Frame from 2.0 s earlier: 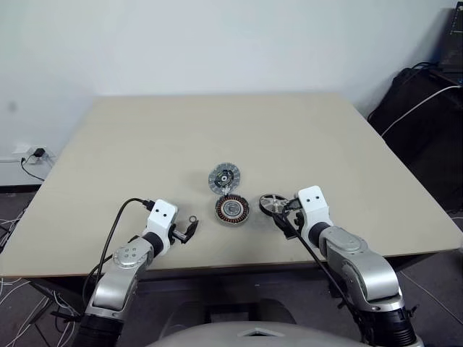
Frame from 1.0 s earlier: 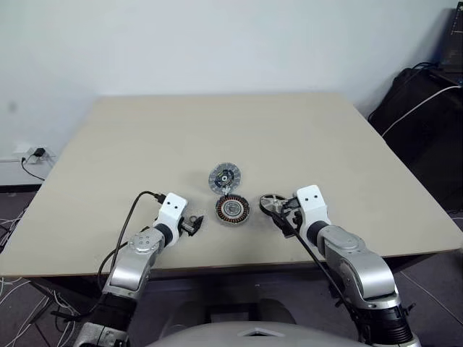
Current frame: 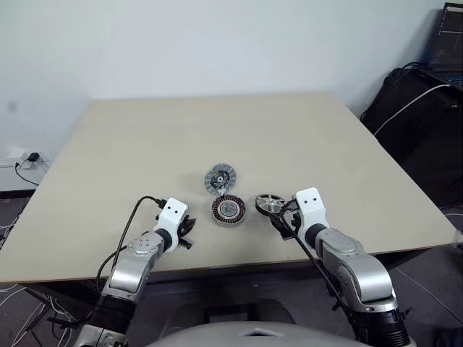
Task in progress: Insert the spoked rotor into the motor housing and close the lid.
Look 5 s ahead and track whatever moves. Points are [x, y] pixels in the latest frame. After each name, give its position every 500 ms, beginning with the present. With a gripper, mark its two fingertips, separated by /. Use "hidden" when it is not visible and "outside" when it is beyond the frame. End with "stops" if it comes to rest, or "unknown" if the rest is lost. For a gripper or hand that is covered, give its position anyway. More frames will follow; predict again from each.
left gripper: [196, 218]/[189, 215] [216, 199]/[209, 194] [240, 197]/[234, 194] [240, 207]/[234, 202] [235, 201]/[230, 198] [208, 205]/[205, 204] [201, 207]/[198, 207] stops
right gripper: [269, 214]/[283, 205] [267, 212]/[281, 202] [266, 211]/[280, 202] [267, 212]/[281, 202] [266, 209]/[278, 201] [246, 205]/[252, 197] [231, 206]/[236, 199] [227, 207]/[231, 201] stops

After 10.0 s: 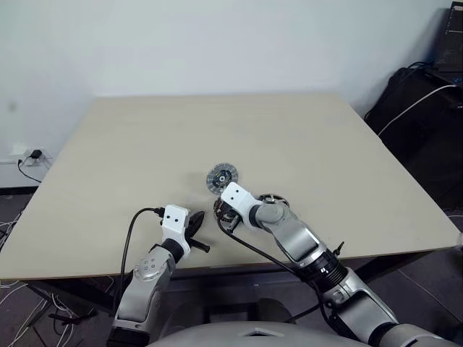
spoked rotor: [273, 205] hidden [273, 205] [273, 205] [272, 205] [268, 203] [266, 200] [234, 200] [225, 200] [227, 203] [228, 206]
right gripper: [223, 208]/[226, 202] [246, 200]/[249, 192] [286, 210]/[289, 207] [284, 204]/[287, 199] [273, 202]/[274, 195] [274, 200]/[276, 197] [273, 198]/[276, 195] [242, 197]/[244, 194] [231, 197]/[234, 194] [231, 197]/[232, 193] [230, 202]/[231, 193]

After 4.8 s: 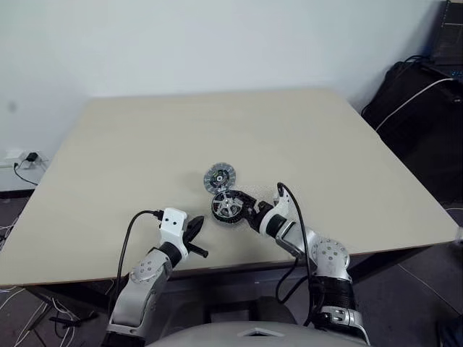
spoked rotor: [228, 206] [228, 207] [229, 207] [228, 208] [227, 208] [229, 209] [230, 209] [234, 207] [238, 210] [238, 217] [239, 218]
motor housing with copper coils: [228, 210] [228, 210] [229, 210] [228, 210] [228, 210] [229, 210] [231, 210] [234, 209] [238, 212] [238, 219] [239, 220]
round gray motor lid: [219, 179] [220, 179] [220, 179] [219, 179] [219, 179] [220, 179] [222, 179] [233, 177] [252, 181] [259, 191] [261, 192]
right gripper: [231, 199]/[231, 191] [227, 207]/[232, 197] [221, 213]/[229, 201] [225, 214]/[232, 202] [230, 216]/[235, 203] [235, 219]/[238, 203] [238, 220]/[239, 203] [237, 217]/[238, 202] [235, 219]/[238, 205] [235, 226]/[238, 211] [240, 229]/[242, 212]

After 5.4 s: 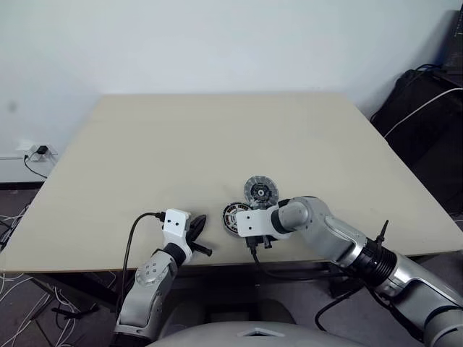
round gray motor lid: [261, 192] [267, 196] [277, 205] [272, 207] [271, 207] [270, 205] [264, 203] [247, 202] [237, 211] stops
right gripper: [245, 232]/[244, 215] [249, 232]/[247, 216] [244, 227]/[244, 212] [228, 216]/[230, 198] [222, 171]/[236, 153] [275, 161]/[294, 148] [279, 206]/[292, 191] [249, 206]/[260, 191] [232, 213]/[242, 199] [226, 215]/[240, 201] [226, 217]/[245, 197]

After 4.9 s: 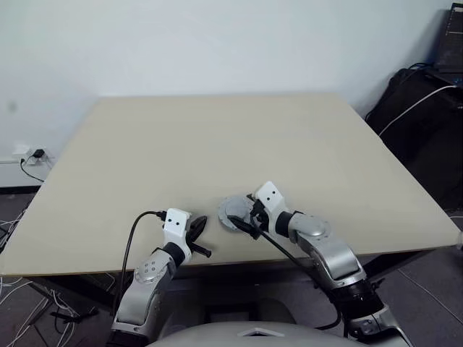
left gripper: [207, 216]/[205, 215] [208, 215]/[205, 214] [207, 215]/[205, 215] [207, 216]/[205, 215] [209, 215]/[207, 214] [221, 207]/[219, 206] [232, 200]/[230, 198] [229, 204]/[227, 203] [231, 207]/[229, 206] stops
right gripper: [227, 216]/[247, 196] [224, 218]/[240, 200] [225, 216]/[241, 200] [226, 219]/[241, 200] [226, 217]/[240, 199] [225, 217]/[239, 199] [225, 217]/[239, 198] [227, 219]/[242, 199] [232, 223]/[249, 202] [246, 220]/[255, 206] [249, 207]/[250, 204]

